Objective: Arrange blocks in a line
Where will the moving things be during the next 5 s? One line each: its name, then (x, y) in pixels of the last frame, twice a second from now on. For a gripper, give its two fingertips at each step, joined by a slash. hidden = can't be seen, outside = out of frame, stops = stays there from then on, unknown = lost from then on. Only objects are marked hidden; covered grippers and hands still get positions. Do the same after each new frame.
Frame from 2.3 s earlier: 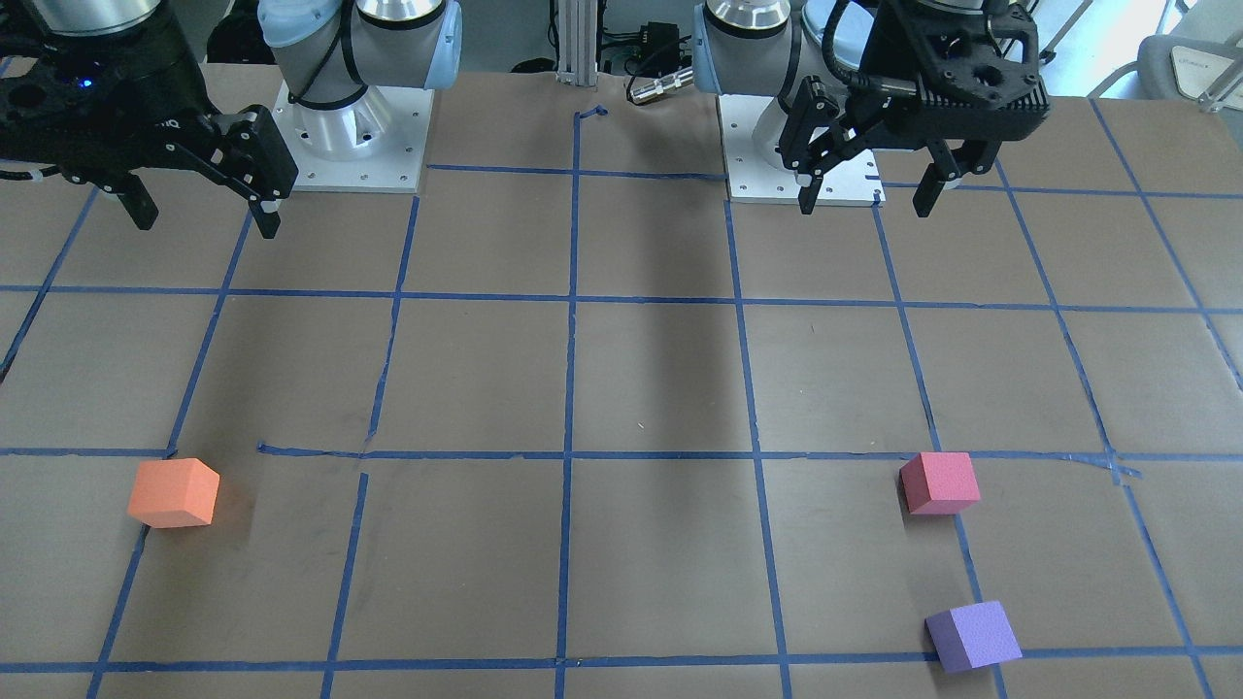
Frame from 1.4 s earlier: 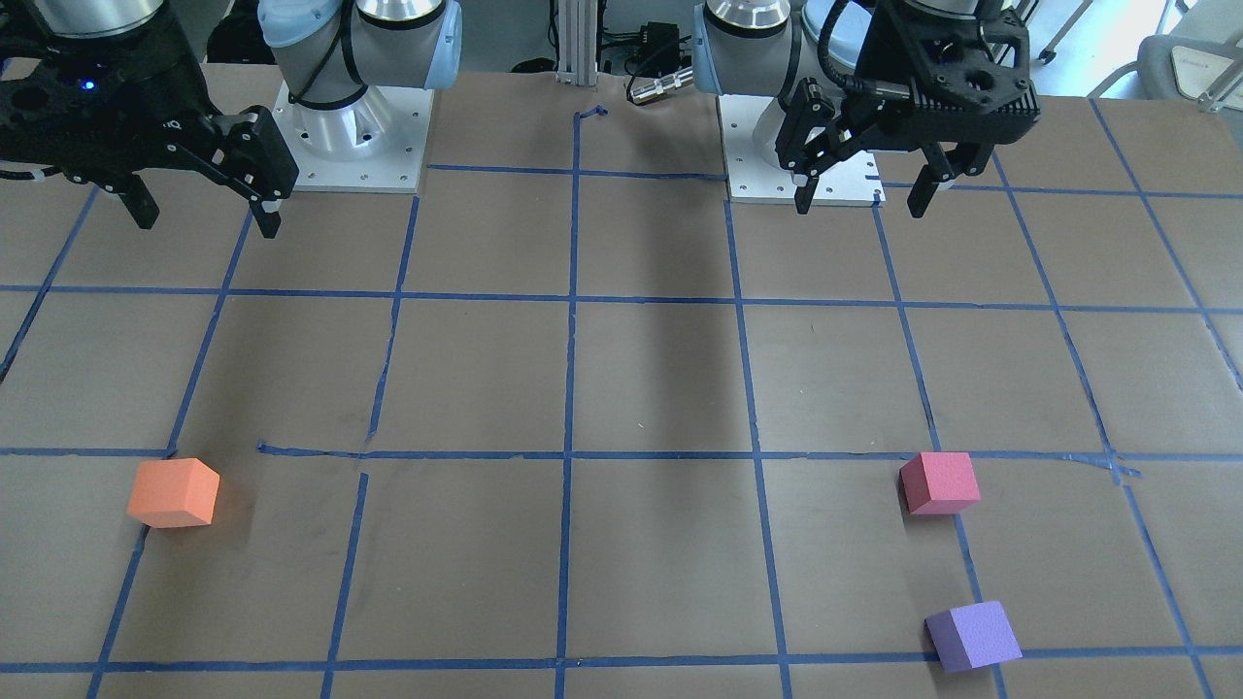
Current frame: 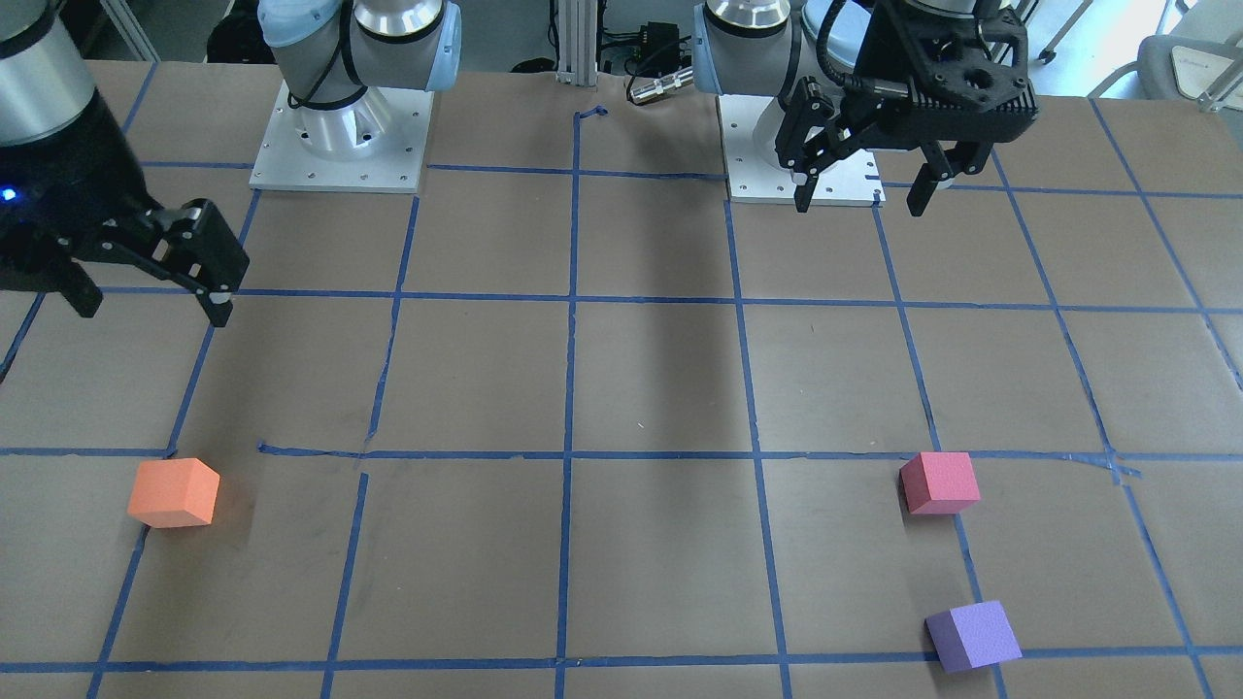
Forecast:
orange block: (175, 493) (175, 493) (175, 493) (175, 493) (175, 493) (172, 494) (169, 495) (263, 517) (358, 537) (447, 522) (537, 508)
robot's right gripper: (219, 316)/(97, 307) (138, 405)/(23, 405) (149, 469)/(47, 484) (178, 474)/(91, 489) (201, 486)/(120, 502) (204, 492)/(125, 507) (194, 498)/(140, 508) (227, 522)/(175, 532) (383, 535)/(331, 540) (539, 514)/(491, 514) (611, 506)/(565, 507)

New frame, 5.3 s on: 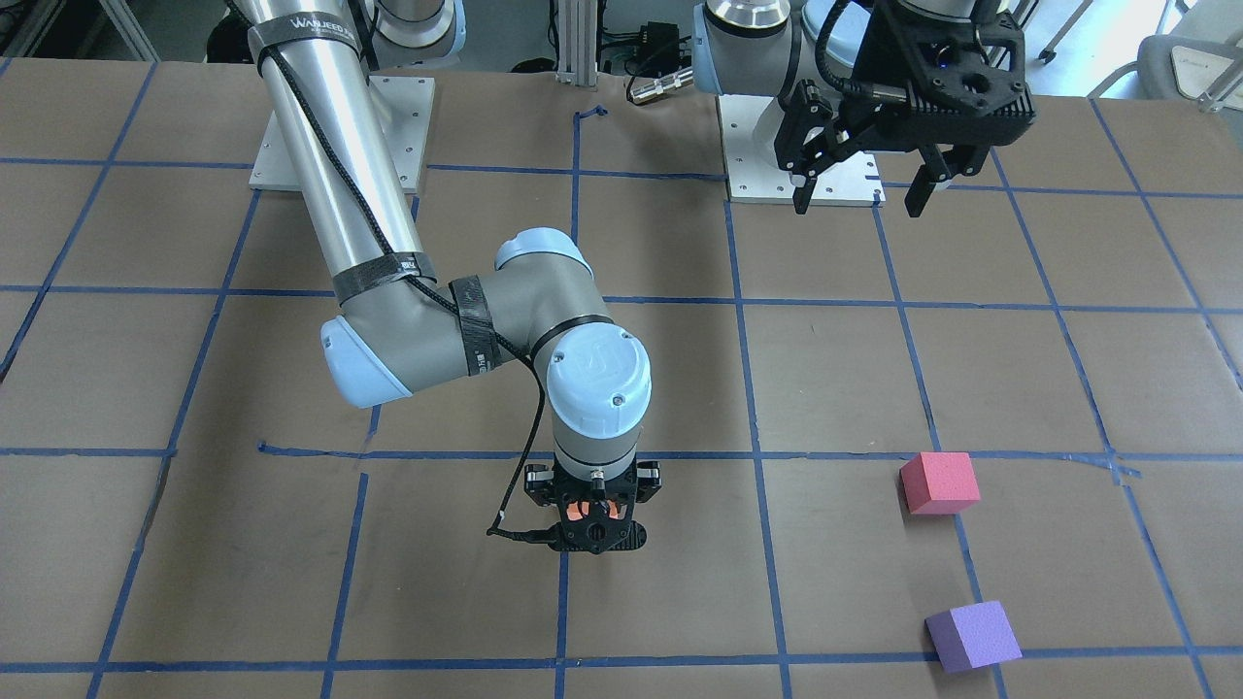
robot's left gripper: (905, 212)/(803, 209) (905, 212)/(802, 209) (909, 216)/(806, 213) (931, 243)/(829, 241) (934, 246)/(831, 245) (932, 247)/(830, 246) (931, 273)/(827, 270) (887, 355)/(791, 356) (780, 449)/(689, 448) (696, 501)/(614, 497) (648, 515)/(570, 515)
robot's right gripper: (614, 502)/(569, 503) (612, 501)/(568, 502) (613, 501)/(569, 502) (616, 503)/(572, 505) (617, 503)/(573, 505) (638, 501)/(566, 505) (620, 475)/(537, 478) (466, 351)/(364, 346) (355, 260)/(245, 252) stops

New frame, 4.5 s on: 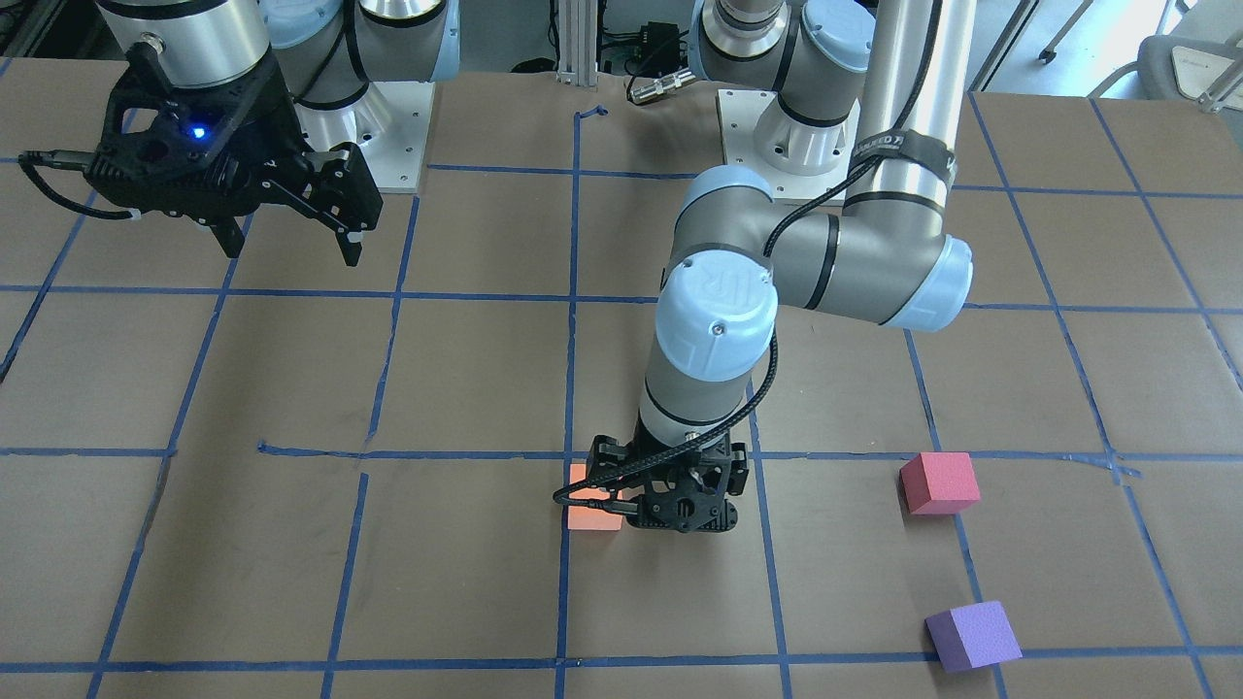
orange block: (594, 499) (594, 499) (594, 499) (597, 499) (631, 517) (723, 548) (848, 566) (927, 558) (953, 551) stops
robot's left gripper: (696, 501)/(614, 497) (648, 515)/(570, 515) (637, 508)/(562, 509) (630, 509)/(568, 512) (630, 521)/(583, 521) (739, 564)/(690, 564) (873, 582)/(823, 583) (950, 568)/(901, 568) (975, 563)/(928, 562) stops

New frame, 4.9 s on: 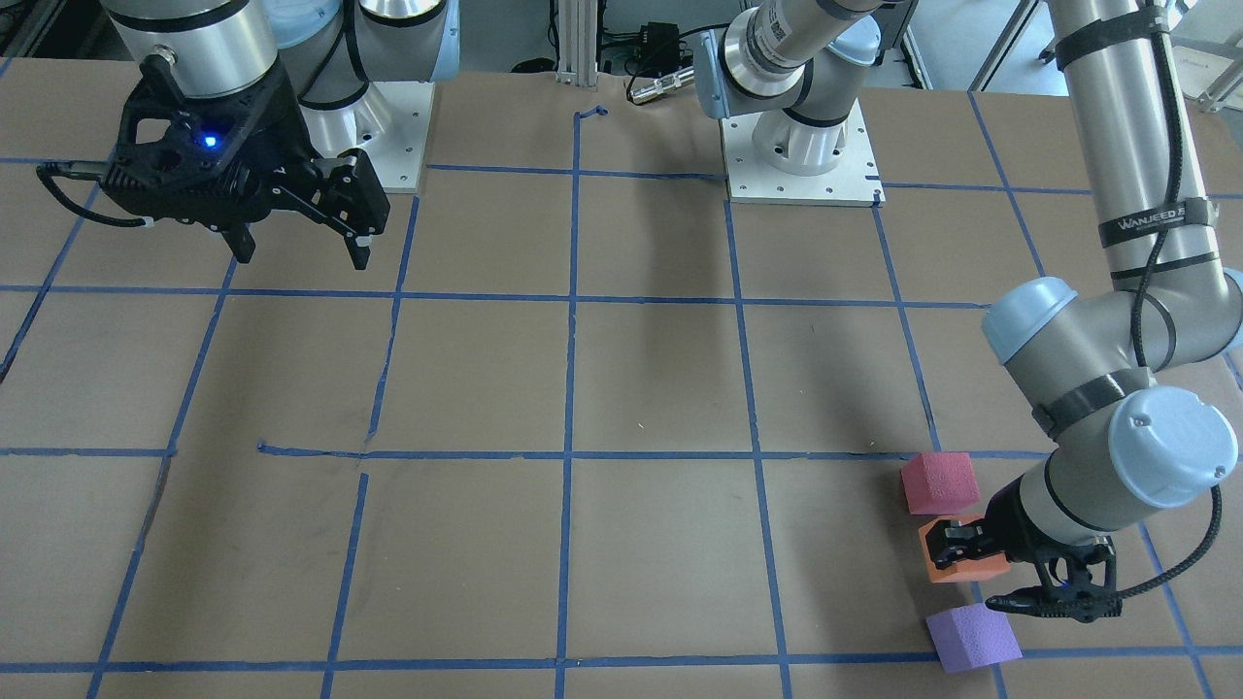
robot's left gripper: (982, 562)/(937, 563) (978, 562)/(935, 563) (973, 558)/(930, 558) (972, 558)/(930, 559) (970, 559)/(928, 559) (976, 558)/(923, 558) (1001, 550)/(932, 551) (993, 484)/(909, 478) (934, 358)/(841, 343) (893, 279)/(795, 267) (896, 244)/(797, 235)

